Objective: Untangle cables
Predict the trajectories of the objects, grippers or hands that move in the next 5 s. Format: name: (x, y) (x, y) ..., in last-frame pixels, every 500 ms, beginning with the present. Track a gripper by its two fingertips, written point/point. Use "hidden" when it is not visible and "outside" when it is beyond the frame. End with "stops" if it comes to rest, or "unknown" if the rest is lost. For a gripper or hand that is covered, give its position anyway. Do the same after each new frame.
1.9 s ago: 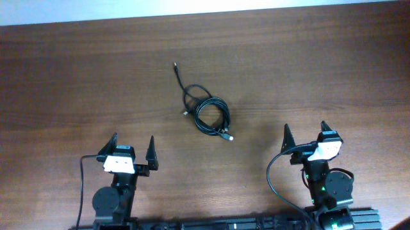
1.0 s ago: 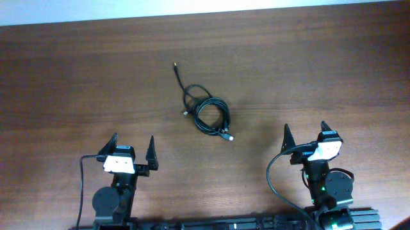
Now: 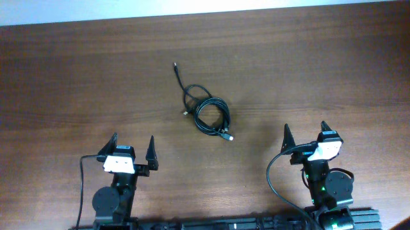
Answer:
robot's left gripper: (117, 134)/(152, 137) (117, 137)/(151, 139) (123, 126)/(156, 129) (134, 127)/(164, 128) (147, 113)/(174, 118) (171, 125)/(198, 133) (170, 123)/(199, 129) (173, 120)/(201, 126) (177, 115)/(204, 120) (177, 115)/(204, 120) (190, 105)/(210, 111)

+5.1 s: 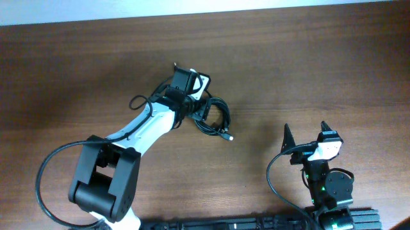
thin black cable: (206, 111) (208, 111) (212, 108) (224, 117) (235, 124) (244, 129) (227, 119) (225, 118) (223, 116) (222, 114) (220, 114)
black cable with large plugs: (212, 118) (213, 117) (217, 115) (229, 123) (238, 130) (246, 136) (225, 127) (220, 124) (215, 121) (211, 118) (209, 119)
black cable with small silver plug: (202, 105) (203, 105) (209, 104) (221, 110) (232, 116) (242, 122) (225, 116) (224, 114) (222, 112) stops
robot's left gripper: (193, 100)/(210, 107) (202, 107)/(202, 108) (204, 106)/(204, 106) (210, 111)/(210, 111) (238, 123)/(239, 123) (236, 123)/(236, 124) (213, 108)/(213, 108) (230, 110)/(230, 110) (211, 87)/(211, 87) (190, 98)/(192, 98) (199, 103)/(211, 104)
robot's right gripper: (287, 126)/(320, 123) (287, 126)/(320, 123) (287, 125)/(320, 123) (279, 125)/(310, 122) (256, 125)/(270, 124) (266, 132)/(266, 132) (259, 121)/(269, 121) (257, 124)/(260, 124) (279, 131)/(287, 133) (279, 130)/(287, 132) (252, 124)/(267, 124)

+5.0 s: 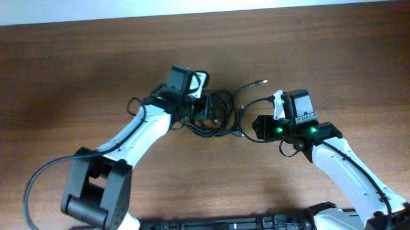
thin black cable: (220, 114) (214, 112) (214, 118) (222, 126) (223, 127) (257, 122) (298, 126) (352, 143) (373, 149) stops
black cable with large plugs: (209, 119) (202, 116) (204, 123) (213, 131) (213, 132) (193, 126) (183, 122) (190, 122) (190, 122) (190, 121) (193, 118)
black cable with small silver plug: (220, 111) (213, 109) (212, 113) (219, 121) (220, 123) (205, 119) (197, 116) (199, 114) (197, 114) (196, 114) (198, 111)
robot's left gripper: (199, 103)/(211, 104) (164, 103)/(180, 102) (185, 115)/(185, 115) (197, 122)/(197, 122) (196, 124)/(196, 124) (170, 123)/(170, 123) (113, 110)/(113, 110) (169, 110)/(169, 110) (151, 112)/(151, 112) (183, 117)/(197, 121) (191, 135)/(201, 141)
robot's right gripper: (252, 124)/(267, 124) (250, 120)/(267, 120) (237, 113)/(253, 111) (231, 126)/(240, 125) (234, 129)/(238, 130) (260, 128)/(260, 128) (348, 123)/(348, 123) (395, 93)/outside (240, 116)/(261, 115) (240, 113)/(259, 115) (267, 110)/(285, 116)

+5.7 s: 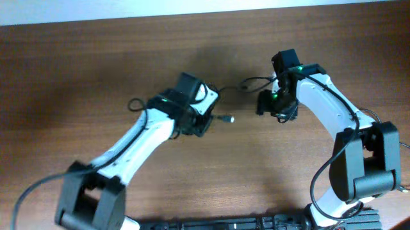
black cable with large plugs: (197, 115) (200, 102) (208, 103) (210, 119) (261, 118) (324, 111) (268, 102) (245, 96) (238, 91) (187, 95) (171, 102)
black cable with small silver plug: (201, 108) (196, 101) (202, 105) (202, 115) (182, 120) (156, 124) (160, 116) stops
robot's left gripper: (206, 123)/(206, 123) (211, 97)/(211, 96) (217, 93)/(218, 93) (210, 111)/(210, 110) (105, 96)/(105, 96) (44, 124)/(44, 124) (129, 90)/(140, 86) (218, 88)/(231, 95) (233, 97)/(234, 98) (124, 61)/(124, 61) (185, 44)/(185, 44)
robot's right gripper: (257, 112)/(275, 116) (223, 105)/(228, 103) (218, 104)/(218, 102) (236, 105)/(236, 105) (342, 79)/(342, 79) outside (279, 68)/(279, 68) (259, 76)/(259, 76) (260, 77)/(260, 77) (307, 101)/(307, 101) (241, 91)/(250, 81)

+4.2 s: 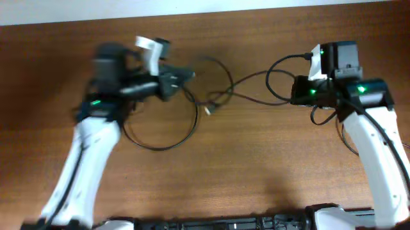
black cable with large plugs: (236, 88) (154, 100) (183, 103) (229, 103) (405, 80) (364, 109) stops
black cable with small silver plug: (162, 114) (162, 114) (162, 114) (162, 114) (162, 114) (162, 114) (162, 114) (162, 114) (213, 95) (372, 91) (372, 101)
robot's left gripper: (200, 78)/(200, 78) (136, 61)/(136, 61) (198, 28)/(198, 28) (178, 51)/(191, 45) (136, 107)/(160, 100) (137, 110)/(160, 103) (103, 121)/(132, 108) (97, 130)/(121, 110) (97, 130)/(121, 110) (97, 130)/(121, 109) (132, 123)/(164, 121)
robot's right gripper: (296, 92)/(296, 92) (296, 94)/(298, 94) (219, 91)/(226, 74) (251, 79)/(251, 79) outside (400, 76)/outside (234, 86)/(259, 82) (188, 111)/(204, 106) (249, 81)/(249, 81) outside (310, 89)/(344, 96)

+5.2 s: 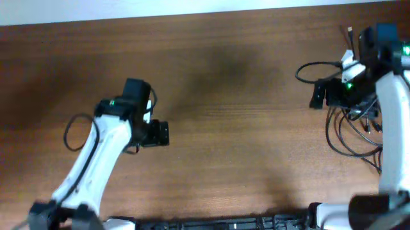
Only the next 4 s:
robot's left gripper: (133, 144)/(165, 141) (122, 137)/(156, 136) (123, 149)/(156, 148) (123, 149)/(157, 148) (123, 149)/(157, 148) (107, 139)/(141, 136) (120, 133)/(154, 139) stops
robot's right gripper: (311, 106)/(345, 113) (317, 133)/(356, 137) (306, 142)/(343, 142) (295, 119)/(331, 114) (287, 126)/(319, 123) stops

